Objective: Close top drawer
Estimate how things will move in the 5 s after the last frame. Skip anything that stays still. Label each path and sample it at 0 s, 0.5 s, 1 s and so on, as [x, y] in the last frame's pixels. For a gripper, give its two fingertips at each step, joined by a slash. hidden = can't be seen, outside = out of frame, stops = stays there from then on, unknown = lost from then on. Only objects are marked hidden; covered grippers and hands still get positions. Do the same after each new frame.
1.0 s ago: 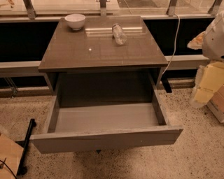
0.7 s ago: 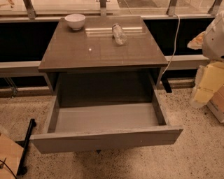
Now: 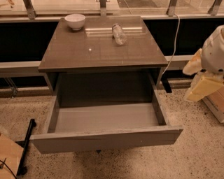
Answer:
gray top drawer: [106, 109] [106, 109] [106, 109] [106, 109] [106, 109] [106, 107] [106, 105] [105, 104] [105, 100] [105, 93] [104, 92]
gripper with yellow fingers: [183, 72]/[185, 99] [181, 87]/[182, 99] [176, 100]/[175, 108] [168, 113]/[168, 120] [161, 126]/[160, 132] [156, 135]/[156, 141] [154, 138]/[155, 144] [153, 137]/[154, 143] [153, 133]/[154, 138] [151, 122]/[152, 127] [148, 119]/[149, 124]

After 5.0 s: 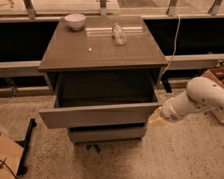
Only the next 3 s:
gray top drawer: [104, 92] [104, 88] [104, 84] [103, 80] [103, 79] stops
gripper with yellow fingers: [148, 119]/[149, 124] [144, 111]/[145, 116] [140, 103]/[141, 107] [137, 95]/[138, 99] [137, 88]/[138, 91] [138, 83]/[138, 90] [139, 81]/[139, 102]

